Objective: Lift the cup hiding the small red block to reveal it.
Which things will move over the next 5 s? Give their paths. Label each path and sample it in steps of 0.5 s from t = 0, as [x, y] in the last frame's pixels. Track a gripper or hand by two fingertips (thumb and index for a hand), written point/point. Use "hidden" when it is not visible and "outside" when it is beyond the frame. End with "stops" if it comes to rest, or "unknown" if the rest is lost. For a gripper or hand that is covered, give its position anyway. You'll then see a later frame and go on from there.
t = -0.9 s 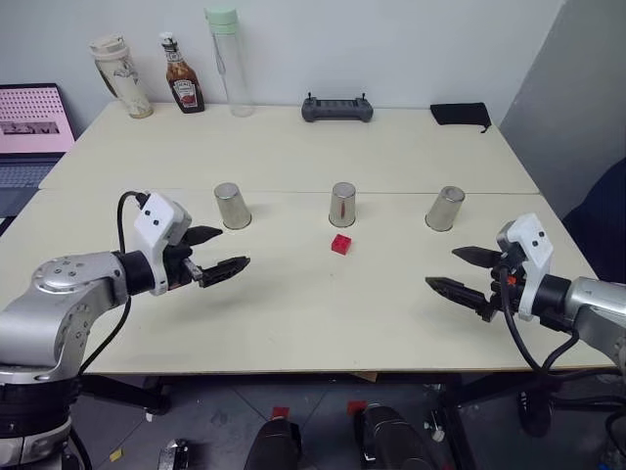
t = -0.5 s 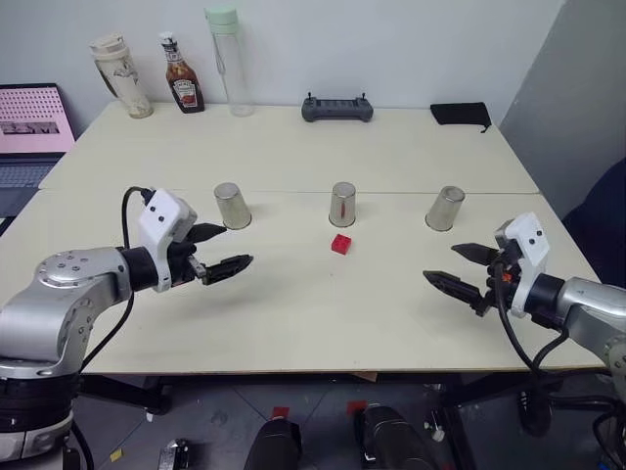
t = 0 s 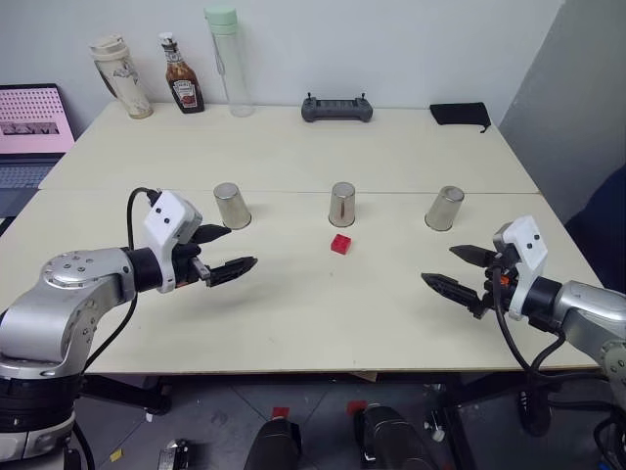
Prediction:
steel cup: [342, 205] [342, 205] [342, 206] [342, 209] [340, 216] [339, 211] [412, 205] [438, 210] stops
steel cup: [445, 209] [445, 209] [445, 209] [445, 209] [445, 209] [443, 209] [347, 210] [328, 209] stops
right gripper: [449, 249]/[421, 274] [445, 249]/[417, 273] [443, 246]/[414, 270] [442, 242]/[412, 266] [443, 239]/[413, 261] [445, 236]/[414, 257] [446, 232]/[415, 253] [447, 230]/[415, 251] [447, 230]/[416, 251] [448, 232]/[417, 253] [451, 234]/[420, 254]
hand on the left: outside outside outside [357, 211]/[325, 212] [355, 221]/[323, 221] [353, 222]/[323, 221] [425, 211]/[395, 209] [451, 215]/[421, 212] [456, 217]/[424, 214] outside outside
hand on the right: outside outside outside outside outside [456, 208]/[431, 222] [359, 210]/[337, 223] [339, 212]/[317, 223] [349, 214]/[315, 228] outside outside

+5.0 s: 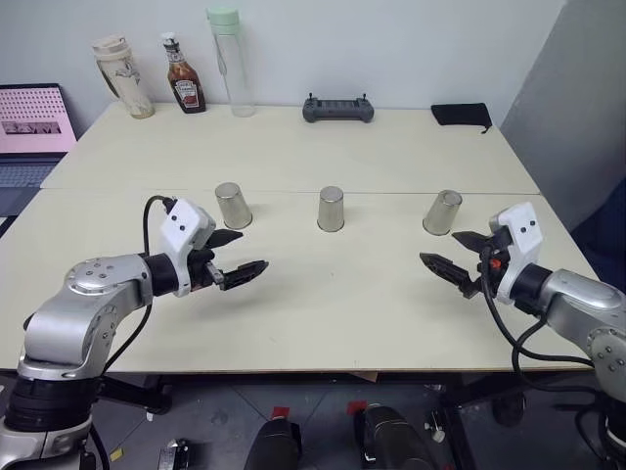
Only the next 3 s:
steel cup: [442, 212] [442, 212] [440, 211] [439, 207] [442, 191] [454, 211] [466, 230]
left gripper: [244, 234]/[269, 262] [349, 217]/[372, 257] [366, 217]/[389, 251] [362, 222]/[386, 255] stops
right gripper: [451, 234]/[420, 254] [476, 228]/[442, 237] [462, 203]/[429, 213] [455, 198]/[425, 204] [457, 184]/[428, 190] [469, 204]/[438, 212] [481, 224]/[448, 234]

